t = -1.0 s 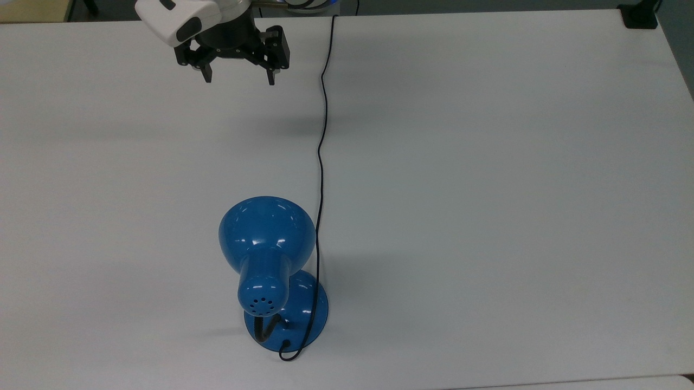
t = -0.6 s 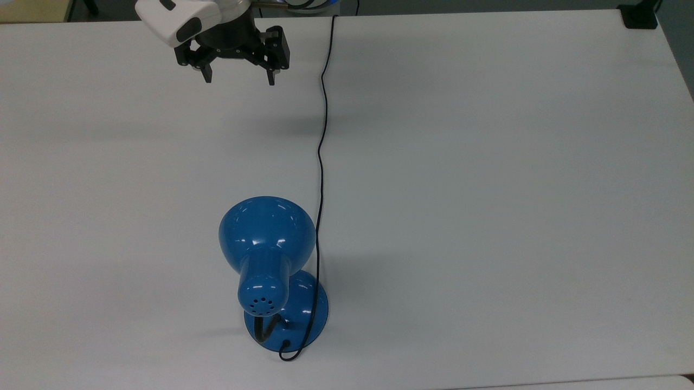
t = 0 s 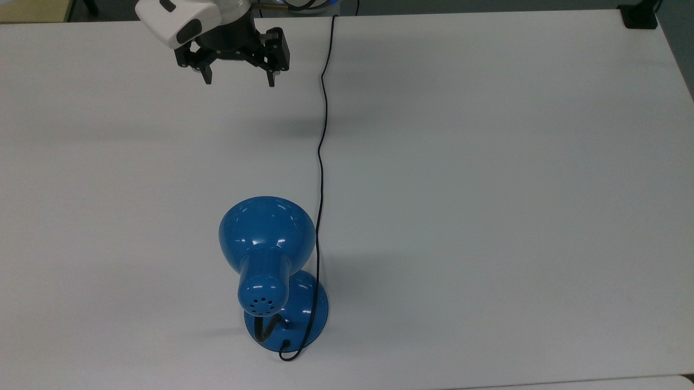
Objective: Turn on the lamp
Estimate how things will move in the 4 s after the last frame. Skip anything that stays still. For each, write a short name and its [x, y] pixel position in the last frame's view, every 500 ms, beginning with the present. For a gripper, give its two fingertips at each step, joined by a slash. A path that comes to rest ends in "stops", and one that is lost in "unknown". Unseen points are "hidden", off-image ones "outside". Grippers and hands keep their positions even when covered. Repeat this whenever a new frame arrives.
gripper: [213, 83]/[270, 85] [225, 119]/[260, 119] [252, 186]/[253, 186] [269, 235]/[270, 235] [287, 270]/[287, 270] [288, 288]/[288, 288] stops

